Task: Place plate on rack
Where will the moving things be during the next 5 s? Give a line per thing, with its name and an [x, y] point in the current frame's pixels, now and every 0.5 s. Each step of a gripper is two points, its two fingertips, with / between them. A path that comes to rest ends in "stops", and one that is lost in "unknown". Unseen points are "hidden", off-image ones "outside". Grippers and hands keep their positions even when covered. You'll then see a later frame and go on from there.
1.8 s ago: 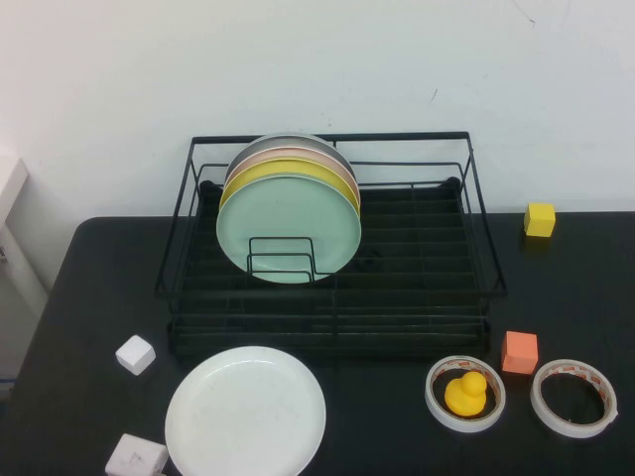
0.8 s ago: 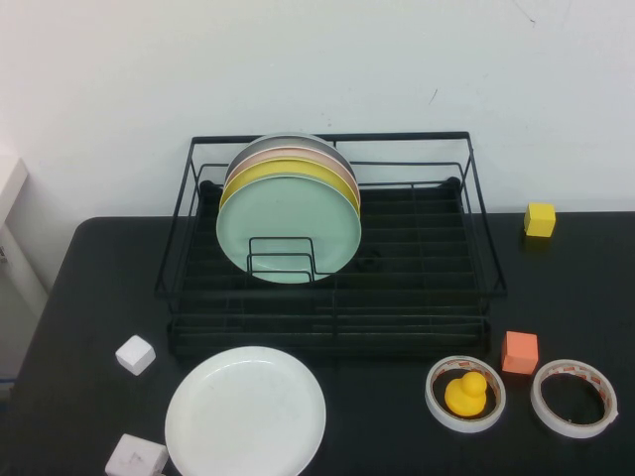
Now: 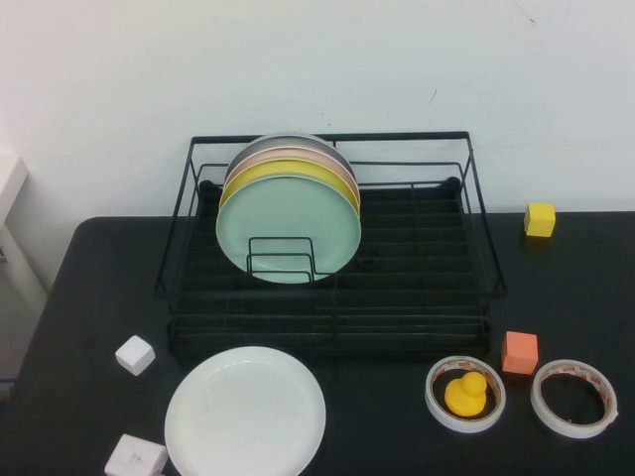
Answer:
white plate: [245, 415] [245, 415] [245, 415] [245, 415] [245, 415] [245, 415] [245, 415] [243, 414] [235, 411] [224, 411] [224, 411]
white charger block: [136, 460] [136, 460] [136, 460] [136, 460] [136, 460] [136, 460] [136, 460] [135, 461] [128, 463] [120, 465] [120, 465]
robot's left gripper: outside outside [88, 379]/[88, 379] [86, 462]/[86, 462] outside outside [5, 464]/[5, 464] [20, 464]/[20, 464] [25, 456]/[25, 456] [31, 447]/[31, 447] [41, 455]/[41, 455]
robot's right gripper: outside outside outside [537, 322]/[537, 322] [397, 439]/[397, 439] [305, 432]/[305, 432] [276, 440]/[308, 437] [287, 428]/[321, 435] [295, 429]/[306, 430] [300, 428]/[300, 428] [297, 421]/[301, 421]

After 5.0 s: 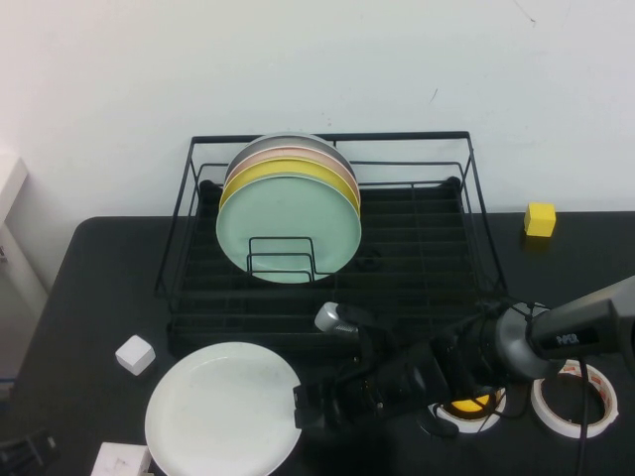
white plate: [224, 411] [224, 411] [224, 411] [224, 411] [224, 411] [224, 411] [224, 411] [224, 411] [220, 407] [215, 403] [210, 399]
robot's left gripper: [41, 455]/[41, 455] [53, 455]/[53, 455] [60, 455]/[60, 455] [59, 449]/[59, 449] [59, 449]/[59, 449] [63, 447]/[63, 447] [66, 449]/[66, 449] [68, 452]/[68, 452] [68, 452]/[68, 452] [69, 452]/[69, 452] [110, 453]/[140, 428]
robot's right gripper: [297, 421]/[301, 421] [289, 419]/[312, 422] [275, 388]/[279, 388] [226, 425]/[226, 425] [309, 434]/[309, 434] [290, 410]/[290, 410] [269, 412]/[299, 410] [264, 420]/[300, 424] [281, 433]/[290, 433] [270, 390]/[270, 390] [274, 339]/[275, 338]

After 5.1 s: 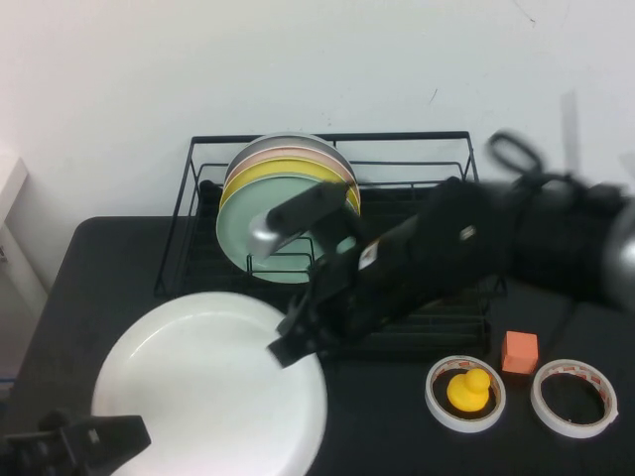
white plate: [209, 399] [214, 388] [216, 368] [201, 310] [171, 241] [183, 185] [246, 192] [269, 202] [274, 218] [279, 233] [283, 246]
robot's left gripper: [110, 452]/[141, 426] [102, 426]/[132, 398] [120, 403]/[128, 397] [126, 370]/[134, 370] [47, 289]/[58, 290] [39, 150]/[51, 159] [166, 146]/[173, 153] [211, 144]/[215, 151] [226, 170]/[230, 177] [227, 168]/[255, 199] [143, 40]/[144, 40]
robot's right gripper: [284, 330]/[285, 329] [345, 285]/[346, 285] [304, 287]/[305, 286] [232, 221]/[255, 193] [360, 152]/[373, 116] outside outside outside outside outside outside

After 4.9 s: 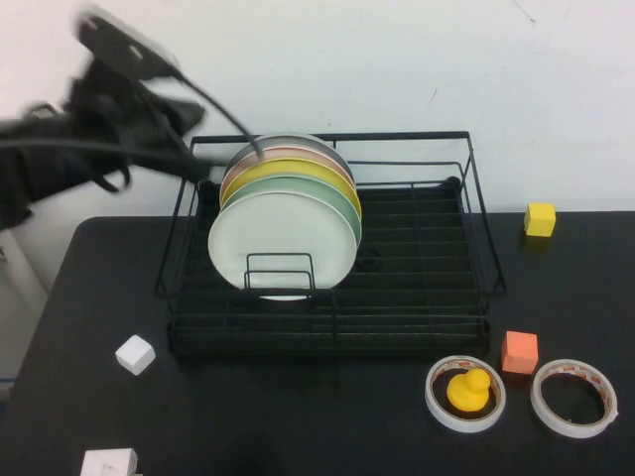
robot's left gripper: [182, 74]/[184, 75] [50, 134]/[50, 134] [13, 399]/[13, 399] outside outside outside outside stops

